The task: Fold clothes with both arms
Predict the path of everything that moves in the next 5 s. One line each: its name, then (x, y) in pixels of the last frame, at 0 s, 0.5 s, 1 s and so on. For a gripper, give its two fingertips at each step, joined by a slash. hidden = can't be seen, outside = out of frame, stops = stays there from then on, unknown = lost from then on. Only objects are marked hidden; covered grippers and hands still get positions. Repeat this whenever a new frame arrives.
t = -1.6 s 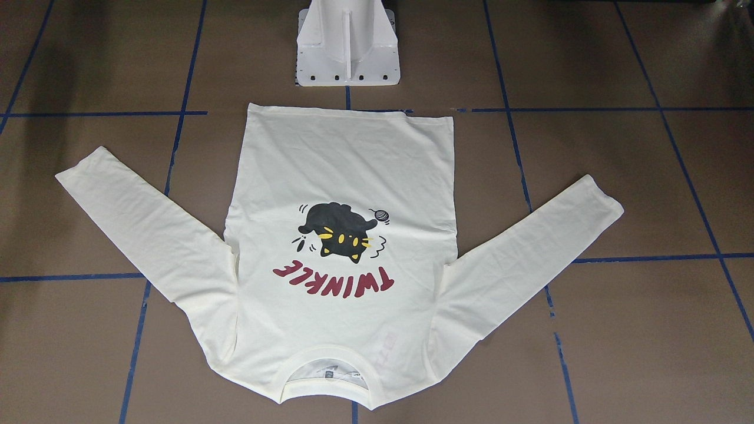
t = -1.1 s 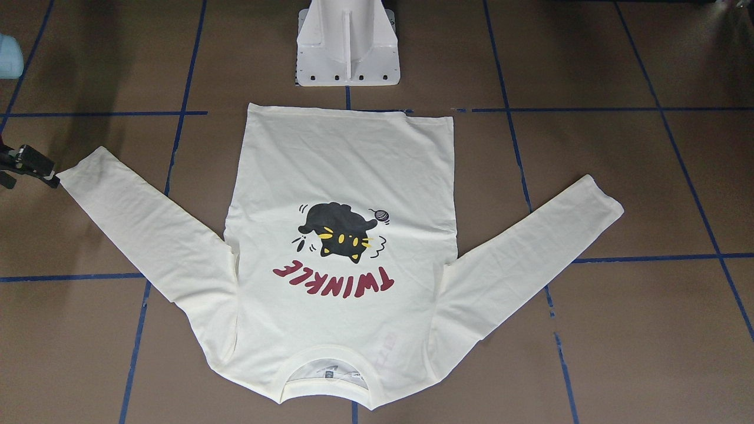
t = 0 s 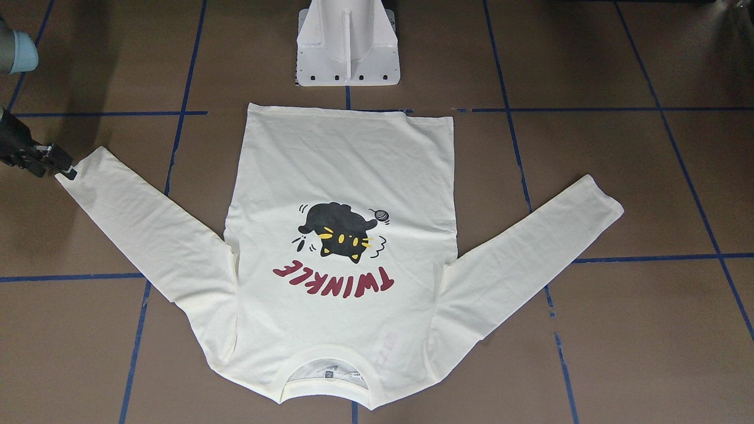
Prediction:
white long-sleeve cat-print shirt: (339, 257) (339, 257) (342, 257) (345, 258) (354, 259) stops
robot's left gripper: outside outside outside outside outside outside outside/(708, 179) (646, 212)/(607, 210) (625, 212)/(592, 212) (627, 213)/(600, 214) (611, 214)/(609, 214)
robot's right gripper: (74, 178)/(46, 176) (69, 179)/(56, 178) (73, 175)/(72, 175) (157, 190)/(157, 190) (331, 216)/(331, 216) (456, 222)/(456, 222) (493, 215)/(468, 216) (409, 218)/(364, 214) (228, 250)/(185, 244) (173, 247)/(130, 242) (169, 246)/(126, 240)

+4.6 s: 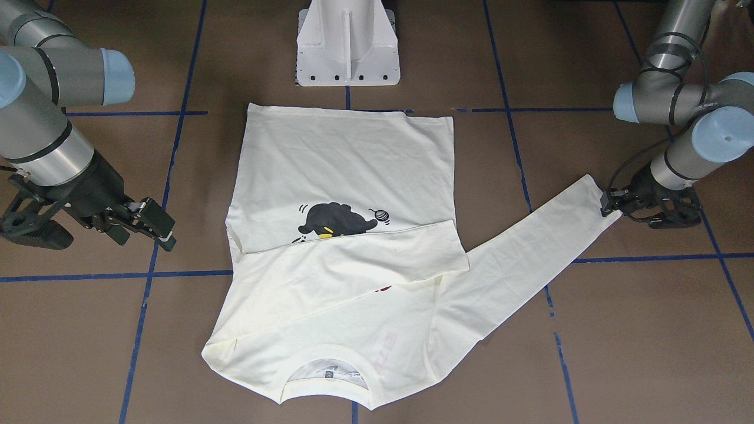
white long-sleeve cat-print shirt: (363, 259) (358, 260) (353, 261) (348, 261) (343, 261) stops
robot's left gripper: (627, 213)/(601, 214) (606, 212)/(605, 212) (540, 203)/(540, 203) (355, 220)/(354, 220) (246, 236)/(239, 236) (246, 226)/(209, 226) (333, 177)/(298, 174) (364, 161)/(332, 158) (369, 166)/(337, 164) (379, 167)/(348, 165) (394, 158)/(363, 155)
robot's right gripper: (172, 247)/(129, 242) (168, 245)/(125, 240) (117, 235)/(71, 231) (44, 220)/outside (27, 213)/outside (73, 202)/(27, 202) (219, 170)/(185, 167) (277, 122)/(250, 117) (272, 117)/(246, 109) (268, 113)/(242, 104) (266, 113)/(241, 103)

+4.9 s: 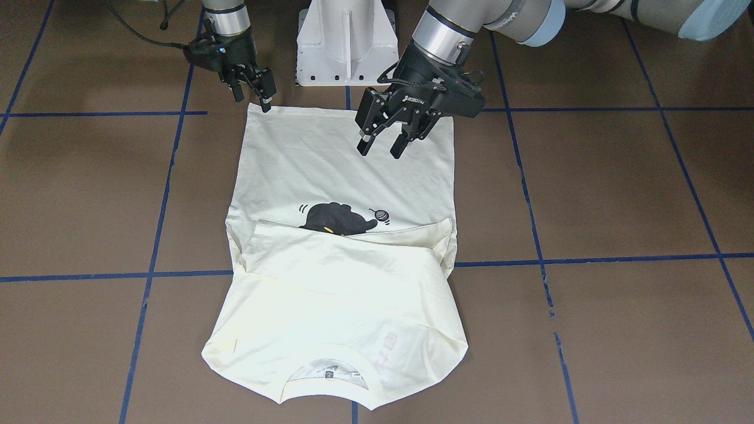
white long-sleeve cat-print shirt: (339, 261) (339, 261) (339, 261) (339, 261) (339, 259) (335, 253) (329, 241) stops
robot's left gripper: (391, 159)/(360, 155) (399, 159)/(369, 157) (401, 161)/(371, 158) (402, 161)/(372, 158) (402, 159)/(372, 157) (406, 130)/(380, 134) (422, 85)/(399, 92) (439, 87)/(419, 96) (432, 92)/(415, 98) (431, 102)/(416, 107) (437, 108)/(418, 116)
robot's right gripper: (266, 112)/(241, 103) (267, 113)/(243, 103) (265, 113)/(246, 104) (261, 114)/(248, 108) (253, 111)/(253, 111) (242, 95)/(241, 95) (235, 86)/(235, 86) stops

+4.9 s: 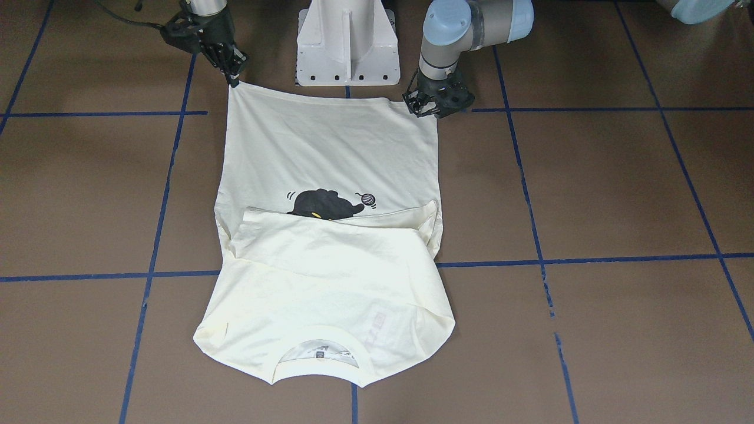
white long-sleeve cat-print shirt: (328, 240) (329, 237) (330, 234) (330, 232) (330, 232) (330, 232) (330, 230) (332, 222) (333, 215) (332, 233) (331, 259)
robot's left gripper: (436, 108)/(417, 115) (438, 108)/(421, 115) (442, 101)/(425, 109) (439, 96)/(425, 101) (438, 100)/(428, 104) (441, 98)/(426, 105) (432, 100)/(429, 101) (420, 82)/(420, 82) (420, 51)/(420, 51) (436, 128)/(436, 128) (450, 218)/(449, 218)
robot's right gripper: (235, 87)/(234, 87) (235, 87)/(235, 87) (234, 88)/(233, 88) (232, 89)/(232, 88) (231, 89)/(231, 89) (230, 90)/(229, 90) (230, 90)/(229, 90) (232, 85)/(231, 85) (235, 76)/(234, 76) (235, 144)/(234, 144) (202, 261)/(201, 261)

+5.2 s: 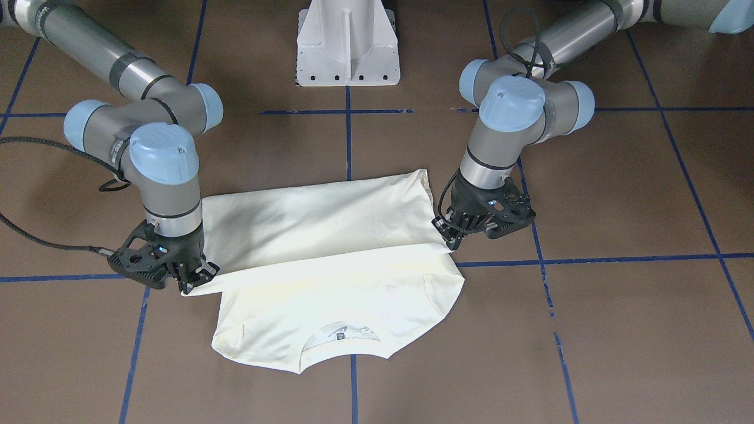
white long-sleeve cat-print shirt: (330, 269) (327, 274) (325, 278) (325, 279) (325, 279) (325, 279) (325, 279) (325, 279) (325, 279) (313, 247) (298, 206)
robot's left gripper: (451, 247)/(451, 247) (452, 282)/(452, 282) (464, 292)/(463, 292) (470, 295)/(469, 296) (475, 287)/(462, 292) (480, 276)/(466, 281) (479, 273)/(465, 278) (479, 274)/(465, 279) (477, 274)/(464, 278) (476, 274)/(462, 278) (464, 263)/(450, 268)
robot's right gripper: (189, 290)/(188, 289) (184, 320)/(183, 319) (195, 332)/(194, 331) (196, 340)/(194, 339) (216, 312)/(199, 305) (217, 240)/(197, 229) (220, 235)/(200, 220) (218, 238)/(198, 221) (214, 238)/(195, 223) (213, 224)/(211, 222) (232, 128)/(231, 127)

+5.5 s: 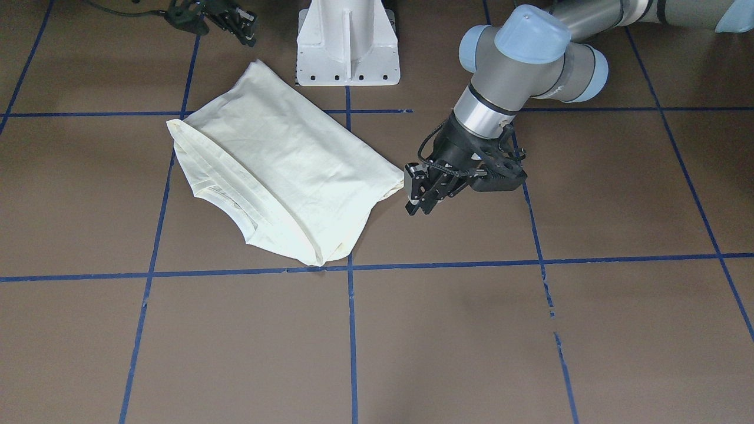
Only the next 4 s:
white long-sleeve cat-print shirt: (284, 168) (284, 168) (284, 168) (284, 168) (287, 170) (303, 183) (319, 195) (338, 214) (360, 244)
robot's left gripper: (424, 216)/(410, 217) (401, 159)/(381, 160) (413, 151)/(382, 159) (411, 161)/(384, 170) (403, 170)/(383, 178) (402, 182)/(395, 185) (412, 198)/(411, 198) (448, 284)/(447, 285) (444, 324)/(439, 327)
robot's right gripper: (252, 46)/(248, 45) (252, 70)/(227, 62) (214, 163)/(185, 151) (193, 195)/(162, 183) (193, 200)/(161, 187) (193, 202)/(161, 188) (196, 202)/(164, 189) (225, 199)/(191, 189) (271, 182)/(236, 176)

